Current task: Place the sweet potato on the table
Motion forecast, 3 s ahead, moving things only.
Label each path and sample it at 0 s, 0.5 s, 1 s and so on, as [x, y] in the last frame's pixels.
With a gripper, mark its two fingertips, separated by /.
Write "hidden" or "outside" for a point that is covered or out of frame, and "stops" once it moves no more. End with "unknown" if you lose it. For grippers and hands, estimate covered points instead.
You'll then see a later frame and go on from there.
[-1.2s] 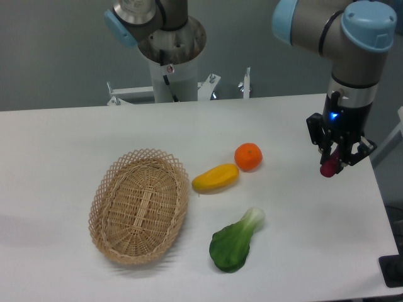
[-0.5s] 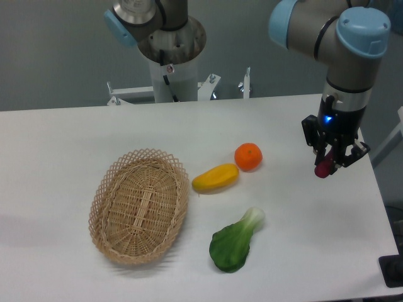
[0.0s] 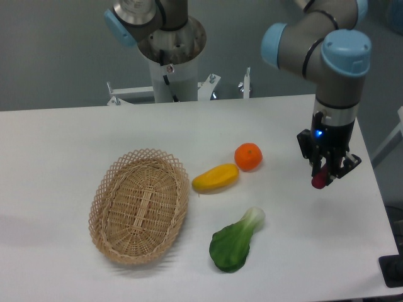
purple sweet potato: [323, 172] [313, 194] [299, 205] [293, 206] [292, 207] [293, 210] [293, 211]
gripper: [327, 181]/[319, 176] [319, 203]/[311, 199] [301, 216]/[293, 213] [296, 216]/[286, 212] [323, 219]/[287, 209] [354, 207]/[311, 202] [381, 172]/[337, 161]

